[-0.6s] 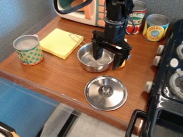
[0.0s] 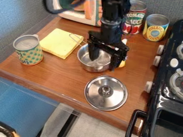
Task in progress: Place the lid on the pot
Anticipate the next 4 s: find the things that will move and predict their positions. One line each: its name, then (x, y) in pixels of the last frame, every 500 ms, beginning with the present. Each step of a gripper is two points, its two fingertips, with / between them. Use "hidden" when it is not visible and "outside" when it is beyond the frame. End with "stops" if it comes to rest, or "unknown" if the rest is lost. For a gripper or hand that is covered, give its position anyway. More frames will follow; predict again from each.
round steel lid: (106, 93) (106, 93) (105, 93) (105, 92) (106, 90) (103, 66) (101, 52) (97, 52) (96, 53)
black robot gripper: (93, 60)/(111, 71) (95, 70)/(110, 78) (98, 80)/(109, 86) (100, 90)/(108, 94) (101, 90)/(108, 93) (99, 66)/(106, 68) (96, 53)/(103, 53) (93, 53)/(100, 54) (91, 53)/(99, 55)

